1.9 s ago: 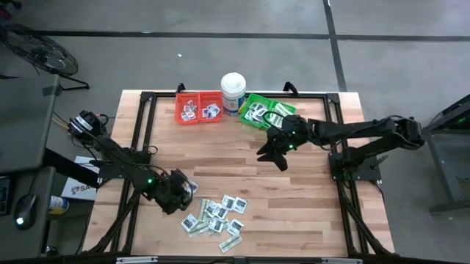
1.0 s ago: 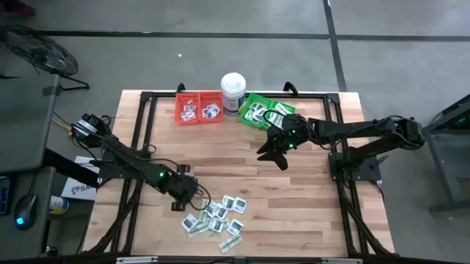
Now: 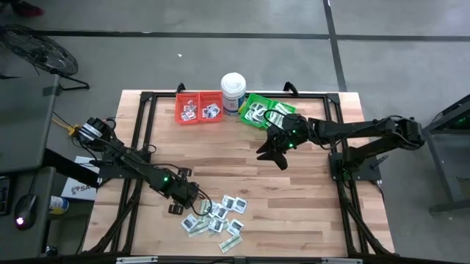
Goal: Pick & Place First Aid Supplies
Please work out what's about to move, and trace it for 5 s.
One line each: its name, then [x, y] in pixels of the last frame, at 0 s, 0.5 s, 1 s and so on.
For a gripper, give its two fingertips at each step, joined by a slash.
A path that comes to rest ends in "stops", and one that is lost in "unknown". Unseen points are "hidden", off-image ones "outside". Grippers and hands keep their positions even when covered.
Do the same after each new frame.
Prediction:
small square wipe packet: hidden hidden [228, 149] [224, 138] [216, 121] [211, 111] stops
robot's left gripper: [186, 190]/[186, 192] [190, 185]/[190, 185] [210, 161]/[210, 161] [215, 127]/[215, 127] [210, 107]/[210, 107] [212, 107]/[212, 107] [212, 105]/[212, 109] [204, 110]/[203, 116] [204, 126]/[204, 133] [200, 149]/[200, 157] [191, 168]/[192, 176]
robot's right gripper: [257, 158]/[256, 153] [257, 159]/[256, 154] [257, 158]/[256, 153] [255, 152]/[255, 147] [255, 142]/[256, 136] [254, 135]/[254, 128] [253, 132]/[255, 125] [256, 135]/[257, 129] [259, 161]/[258, 154] [253, 186]/[251, 179] [245, 208]/[244, 198]

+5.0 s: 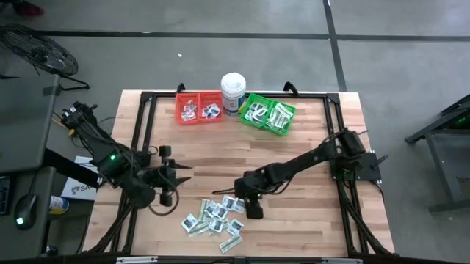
small square wipe packet: [239, 205] [239, 205] [239, 205] [239, 203] hidden hidden [254, 129] [256, 111] stops
robot's right gripper: [245, 208]/[244, 198] [244, 205]/[243, 194] [244, 205]/[245, 195] [245, 199]/[246, 196] [245, 194]/[245, 194] [253, 167]/[253, 167] [262, 126]/[262, 126] [263, 105]/[263, 105] [262, 107]/[262, 107] [262, 110]/[264, 109] [256, 118]/[259, 114]

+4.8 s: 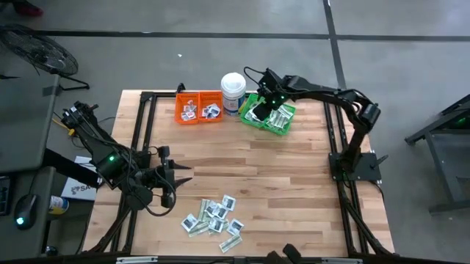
small square wipe packet: [228, 202] [228, 202] [228, 202] [228, 202] [228, 202] [228, 202] [228, 202] hidden hidden [250, 133] [254, 119]
robot's left gripper: [192, 168]/[192, 177] [191, 171]/[191, 180] [190, 176]/[190, 184] [190, 177]/[189, 186] [190, 177]/[189, 186] [190, 178]/[189, 186] [190, 178]/[189, 187] [190, 178]/[189, 187] [190, 178]/[189, 187] [191, 175]/[190, 184] [191, 169]/[191, 177]
robot's right gripper: [261, 112]/[264, 109] [248, 143]/[249, 137] [241, 187]/[239, 177] [232, 208]/[230, 196] [230, 205]/[227, 194] [233, 203]/[230, 192] [234, 202]/[233, 194] [237, 197]/[237, 196] [241, 188]/[241, 188] [254, 145]/[254, 145] [264, 115]/[264, 115]

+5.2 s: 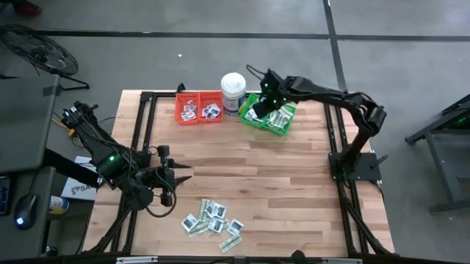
robot's left gripper: [191, 167]/[192, 175] [191, 167]/[192, 175] [191, 167]/[192, 175] [191, 168]/[192, 176] [193, 175]/[192, 184] [207, 190]/[206, 198] [211, 204]/[211, 210] [208, 203]/[210, 207] [213, 204]/[216, 207] [217, 209]/[220, 212] [217, 207]/[220, 211]
robot's right gripper: [264, 109]/[264, 109] [264, 109]/[264, 109] [261, 108]/[262, 108] [258, 114]/[262, 112] [257, 131]/[260, 126] [265, 144]/[269, 138] [271, 152]/[275, 145] [273, 156]/[276, 149] [273, 158]/[276, 150] [273, 159]/[276, 151] [273, 162]/[275, 154]

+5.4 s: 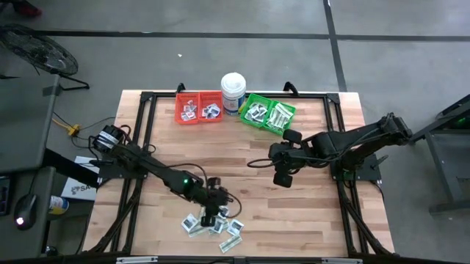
small square wipe packet: [220, 211] hidden hidden hidden hidden hidden hidden [259, 158] [265, 150] [268, 142] [266, 135]
robot's left gripper: [224, 204]/[224, 211] [223, 206]/[219, 212] [223, 206]/[220, 212] [220, 209]/[220, 210] [226, 208]/[226, 208] [234, 202]/[234, 202] [255, 179]/[255, 179] [265, 152]/[265, 152] [268, 146]/[268, 146] stops
robot's right gripper: [273, 162]/[275, 154] [273, 162]/[275, 154] [273, 162]/[275, 154] [273, 162]/[275, 154] [273, 162]/[275, 154] [283, 160]/[285, 152] [278, 162]/[280, 153] [275, 159]/[278, 150] [272, 151]/[275, 143] [271, 147]/[273, 144] [271, 147]/[272, 147]

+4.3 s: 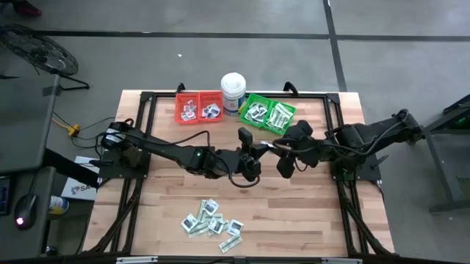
small square wipe packet: [268, 144] [267, 138] [266, 131] [264, 120] [256, 111] stops
robot's left gripper: [270, 146]/[270, 146] [270, 147]/[270, 147] [259, 139]/[259, 145] [217, 133]/[219, 142] [201, 157]/[204, 166] [199, 165]/[202, 174] [199, 165]/[202, 174] [200, 172]/[202, 182] [202, 197]/[200, 206] [210, 206]/[206, 213] [212, 205]/[207, 212]
robot's right gripper: [270, 148]/[274, 141] [271, 147]/[272, 146] [273, 144]/[273, 144] [267, 123]/[267, 123] [264, 113]/[264, 113] [261, 109]/[261, 109] [261, 110]/[262, 109] [262, 112]/[266, 107] [272, 115]/[274, 109] [275, 127]/[277, 120] [275, 137]/[276, 129]

